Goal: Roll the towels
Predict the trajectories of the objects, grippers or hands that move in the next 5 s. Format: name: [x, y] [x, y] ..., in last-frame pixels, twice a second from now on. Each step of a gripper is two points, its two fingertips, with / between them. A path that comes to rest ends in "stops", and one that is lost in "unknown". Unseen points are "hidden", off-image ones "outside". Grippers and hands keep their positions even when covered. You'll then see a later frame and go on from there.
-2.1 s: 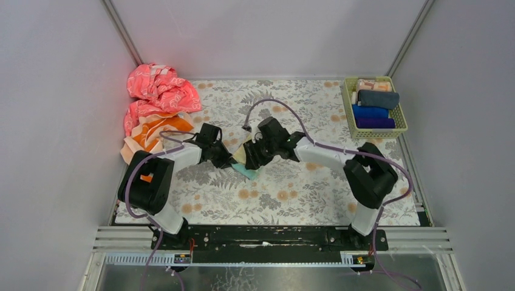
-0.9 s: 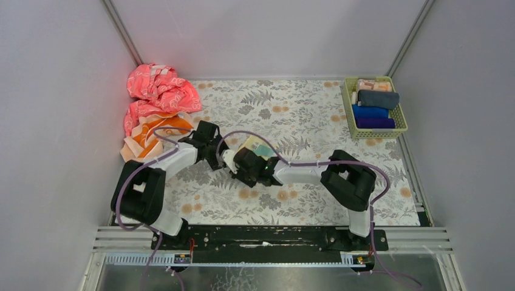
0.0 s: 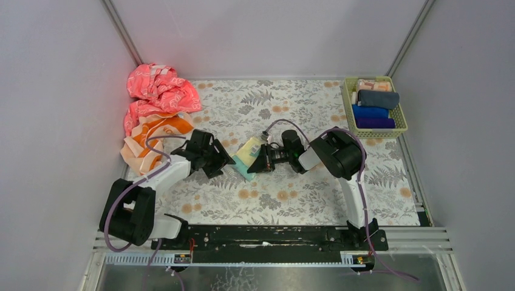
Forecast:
teal and yellow towel: [248, 158] [248, 158] [248, 158] [248, 158] [246, 156] [240, 160] [237, 165] [237, 165] [237, 165] hidden hidden
robot's right gripper: [248, 172]/[248, 172] [249, 172]/[250, 173] [249, 169]/[255, 165] [246, 182]/[251, 172] [248, 174]/[252, 166] [245, 172]/[245, 172] [241, 176]/[241, 176] [243, 174]/[243, 174] [237, 174]/[244, 166] [243, 181]/[247, 170] [243, 172]/[244, 171]

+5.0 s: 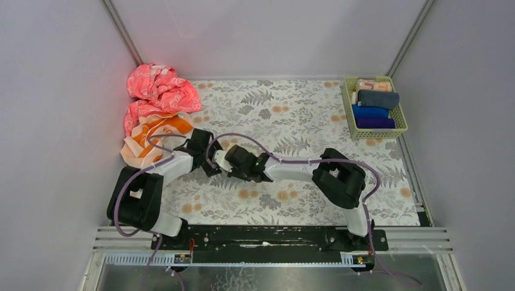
teal and yellow towel: hidden [235, 163] [238, 165] [238, 164] [237, 166] hidden [231, 169] [231, 173] [232, 173] [234, 172] hidden
robot's right gripper: [243, 171]/[243, 171] [240, 175]/[240, 174] [242, 173]/[242, 173] [247, 167]/[251, 165] [243, 176]/[247, 165] [244, 172]/[246, 163] [240, 176]/[241, 173] [239, 178]/[240, 177] [239, 178]/[240, 178] [245, 169]/[255, 161] [233, 184]/[240, 163]

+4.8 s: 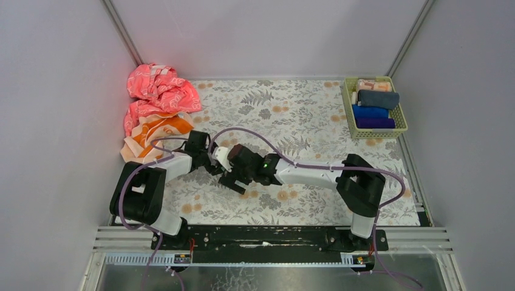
teal and yellow towel: hidden hidden hidden [278, 165] [325, 139] [360, 120] [373, 117] [373, 114] stops
robot's left gripper: [227, 169]/[233, 164] [228, 169]/[234, 164] [228, 167]/[235, 162] [219, 147]/[230, 139] [191, 131]/[207, 123] [185, 135]/[203, 128] [182, 136]/[200, 128] [181, 139]/[199, 131] [181, 140]/[198, 131] [173, 145]/[190, 134] [147, 165]/[160, 150]
robot's right gripper: [234, 184]/[243, 163] [236, 184]/[239, 167] [239, 173]/[239, 168] [262, 165]/[263, 163] [319, 132]/[323, 132] [372, 113]/[375, 115] [377, 116]/[379, 118] [372, 112]/[374, 114] [369, 103]/[377, 114] [366, 104]/[379, 119] [327, 129]/[345, 138]

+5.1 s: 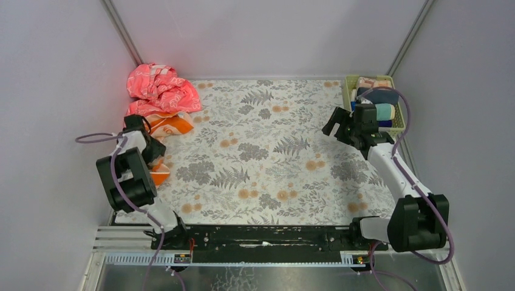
orange Doraemon towel: [156, 145] [208, 147] [234, 147] [232, 145] [237, 141] [248, 144] stops
robot's left gripper: [151, 167]/[161, 155] [233, 153]/[238, 149] [236, 142]/[248, 134] [197, 166]/[209, 153] [243, 166]/[250, 160] [257, 156]/[268, 148] [197, 153]/[207, 141] [188, 156]/[200, 145] [188, 156]/[200, 146] [189, 160]/[200, 151] [188, 152]/[196, 147]
robot's right gripper: [323, 129]/[342, 137] [307, 132]/[327, 134] [288, 136]/[304, 136] [273, 143]/[288, 140] [277, 141]/[293, 137] [288, 142]/[306, 139] [275, 159]/[289, 156] [271, 170]/[280, 170] [270, 169]/[273, 169] [282, 164]/[282, 164] [284, 165]/[284, 165]

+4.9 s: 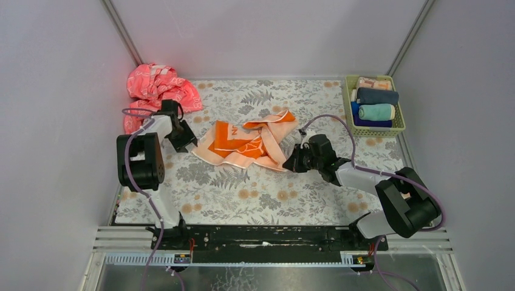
orange Doraemon towel: [246, 144] [248, 144] [250, 142] [243, 104] [252, 118] [258, 152] [261, 145] [264, 138] [264, 138] [263, 144] [264, 147]
robot's left gripper: [187, 151]/[195, 145] [193, 153]/[199, 150] [195, 148]/[196, 148] [143, 78]/[143, 77] [128, 95]/[128, 94] [144, 123]/[145, 122] [170, 120]/[170, 120] [179, 100]/[179, 99] [178, 109]/[178, 109] [170, 125]/[170, 124] [176, 154]/[176, 153]
robot's right gripper: [284, 165]/[284, 165] [286, 165]/[286, 165] [300, 140]/[300, 140] [346, 75]/[346, 75] [375, 94]/[375, 94] [362, 118]/[362, 118] [342, 111]/[342, 111] [343, 101]/[343, 101] [345, 107]/[345, 107] [347, 123]/[347, 123] [351, 152]/[351, 152]

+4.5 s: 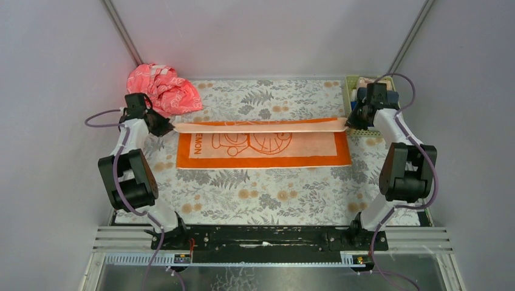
orange Doraemon towel: [263, 144] [264, 147] [265, 149] [266, 152] [266, 153] [266, 152] [266, 151] [266, 151] [266, 151] [261, 152] [250, 153]
robot's left gripper: [170, 128]/[171, 127] [176, 154]/[176, 154] [176, 159]/[176, 158] [177, 166]/[178, 166] [179, 171]/[180, 170] [177, 162]/[177, 161] [178, 166]/[179, 165] [172, 162]/[176, 156] [192, 142]/[195, 140] [184, 137]/[186, 135] [167, 142]/[170, 139]
robot's right gripper: [348, 125]/[348, 125] [351, 153]/[351, 153] [352, 156]/[352, 156] [356, 161]/[356, 161] [355, 164]/[355, 164] [354, 162]/[355, 162] [352, 161]/[355, 163] [353, 150]/[364, 157] [334, 143]/[345, 150] [332, 154]/[343, 161] [324, 154]/[337, 161]

